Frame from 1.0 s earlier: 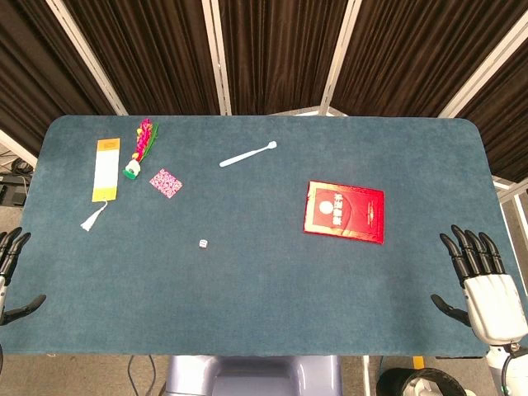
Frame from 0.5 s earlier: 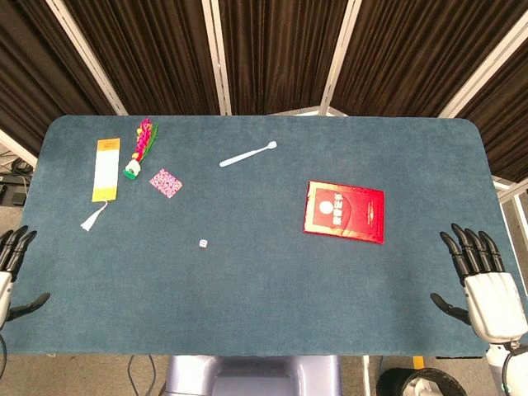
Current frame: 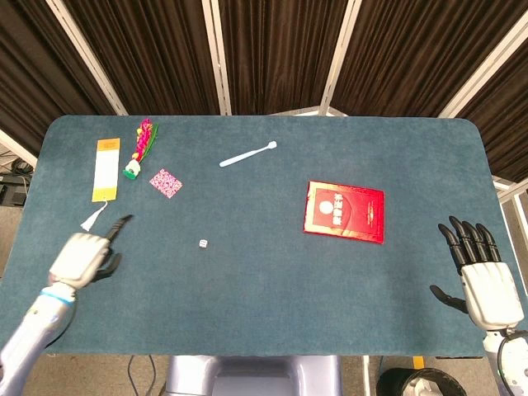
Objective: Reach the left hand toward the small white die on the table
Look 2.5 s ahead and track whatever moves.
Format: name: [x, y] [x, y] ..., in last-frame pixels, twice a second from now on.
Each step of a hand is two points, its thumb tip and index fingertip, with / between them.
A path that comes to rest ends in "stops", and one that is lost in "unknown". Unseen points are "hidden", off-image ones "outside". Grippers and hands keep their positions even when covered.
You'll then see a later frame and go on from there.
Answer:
left robot hand: [120, 255]/[131, 216] [172, 265]/[190, 235] [184, 269]/[202, 241] [185, 275]/[204, 245] [175, 277]/[193, 247] [164, 257]/[178, 224]

